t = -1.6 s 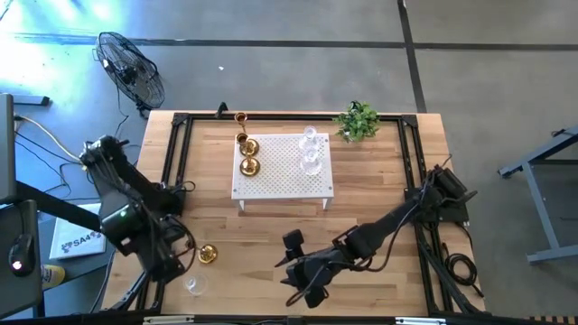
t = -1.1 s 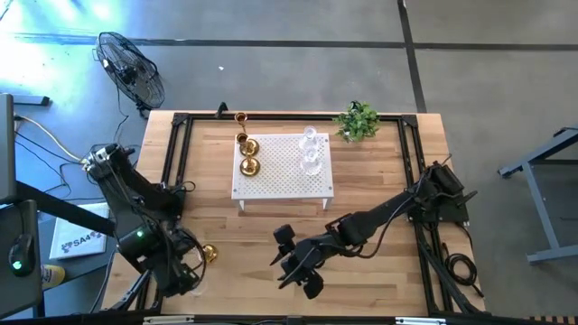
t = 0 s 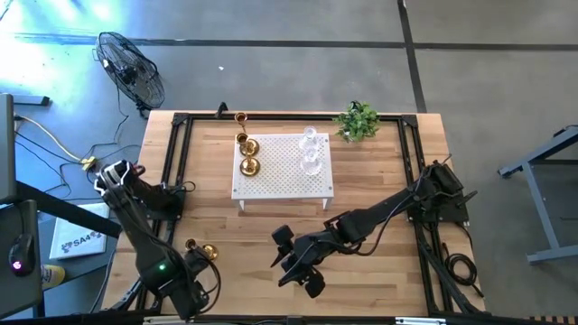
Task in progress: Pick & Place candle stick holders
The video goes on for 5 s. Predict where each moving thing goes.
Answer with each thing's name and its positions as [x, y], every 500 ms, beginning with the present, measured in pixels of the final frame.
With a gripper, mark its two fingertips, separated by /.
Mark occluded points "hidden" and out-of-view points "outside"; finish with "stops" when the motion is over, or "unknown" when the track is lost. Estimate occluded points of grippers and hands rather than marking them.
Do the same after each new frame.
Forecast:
robot's left gripper: [181, 276]/[190, 288] [182, 285]/[190, 299] [185, 285]/[191, 300] [185, 283]/[190, 298] [183, 284]/[188, 299] [186, 291]/[189, 307] [192, 286]/[191, 303] [191, 284]/[189, 301] [191, 278]/[189, 294] stops
robot's right gripper: [278, 281]/[271, 268] [278, 281]/[271, 268] [278, 281]/[271, 268] [278, 281]/[271, 268] [278, 280]/[271, 268] [278, 280]/[271, 268] [281, 286]/[273, 274] [285, 293]/[276, 281] stops

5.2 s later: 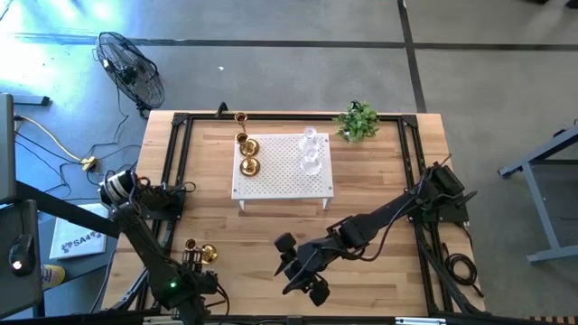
clear glass candle holder: hidden hidden hidden hidden hidden hidden [230, 266] [246, 259] [256, 262] [261, 260] [265, 262]
robot's left gripper: [196, 277]/[193, 292] [198, 278]/[197, 288] [197, 282]/[197, 284] [198, 287]/[197, 288] [200, 285]/[200, 286] [208, 282]/[207, 284] [221, 264]/[220, 265] [236, 261]/[235, 262] [245, 265]/[244, 266] [257, 257]/[256, 258] [261, 264]/[260, 265]
robot's right gripper: [282, 290]/[274, 277] [282, 290]/[274, 278] [282, 291]/[274, 277] [282, 291]/[275, 278] [280, 290]/[274, 276] [269, 268]/[268, 254] [261, 272]/[259, 257] [257, 264]/[257, 250] [257, 264]/[256, 249] [258, 268]/[257, 254] [258, 271]/[257, 257]

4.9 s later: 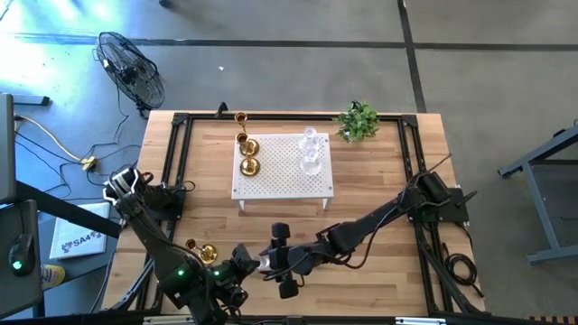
clear glass candle holder: [265, 262] [265, 262] [266, 262] [268, 260] [272, 255] [292, 231] [309, 195] [309, 185] [322, 176] [360, 178] [351, 201]
robot's left gripper: [260, 264]/[260, 265] [260, 265]/[260, 265] [261, 264]/[260, 265] [260, 263]/[259, 265] [243, 267]/[244, 269] [243, 278]/[242, 281] stops
robot's right gripper: [258, 270]/[257, 256] [259, 268]/[258, 259] [260, 269]/[259, 260] [261, 269]/[260, 260] [263, 262]/[262, 253] [281, 234]/[283, 225] [306, 193]/[310, 186] [301, 188]/[305, 181] [309, 178]/[313, 170] [356, 170]/[361, 163] [346, 200]/[350, 193]

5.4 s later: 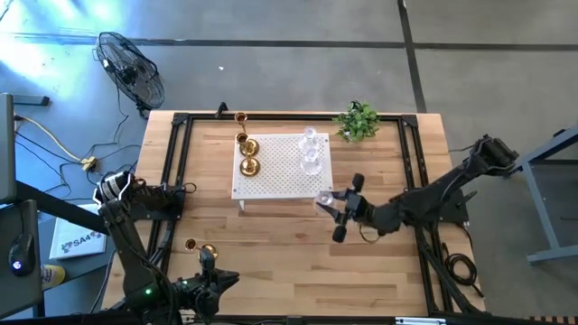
clear glass candle holder: [323, 202] [318, 193] [318, 189] [319, 183] [318, 183] [315, 182] stops
robot's right gripper: [317, 203]/[320, 195] [311, 192]/[313, 184] [311, 188]/[313, 181] [312, 181]/[314, 174] [312, 181]/[315, 175] [305, 181]/[308, 175] [304, 182]/[308, 175] [304, 183]/[308, 175] [303, 186]/[309, 173] [307, 185]/[313, 170] [323, 188]/[329, 171]

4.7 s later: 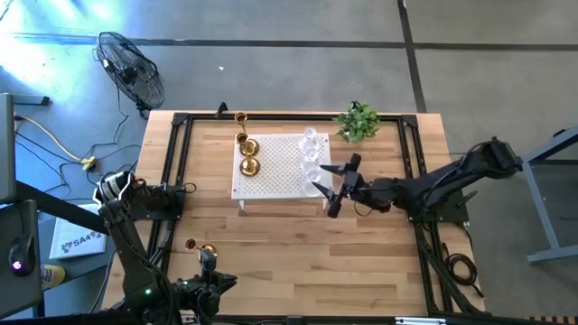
robot's left gripper: [237, 278]/[237, 282] [237, 277]/[237, 280] [213, 303]/[211, 307] [175, 299]/[175, 304] [183, 278]/[183, 282] [194, 279]/[193, 283] [193, 248]/[191, 252] [188, 206]/[187, 209] [182, 225]/[180, 228] [183, 230]/[181, 233] [185, 233]/[183, 236]
robot's right gripper: [311, 182]/[318, 167] [333, 199]/[337, 180] [342, 244]/[337, 222] [339, 244]/[335, 223] stops

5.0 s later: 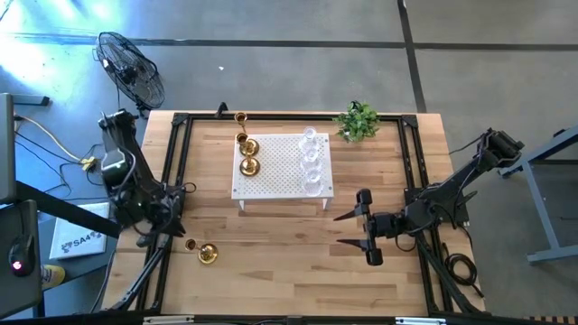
robot's left gripper: [185, 233]/[183, 236] [186, 243]/[185, 245] [188, 248]/[185, 251] [190, 249]/[188, 251] [191, 250]/[190, 251] [193, 246]/[193, 247] [195, 245]/[194, 247] [198, 240]/[192, 250] [203, 243]/[197, 254] [207, 247]/[199, 259] [209, 246]/[203, 256]

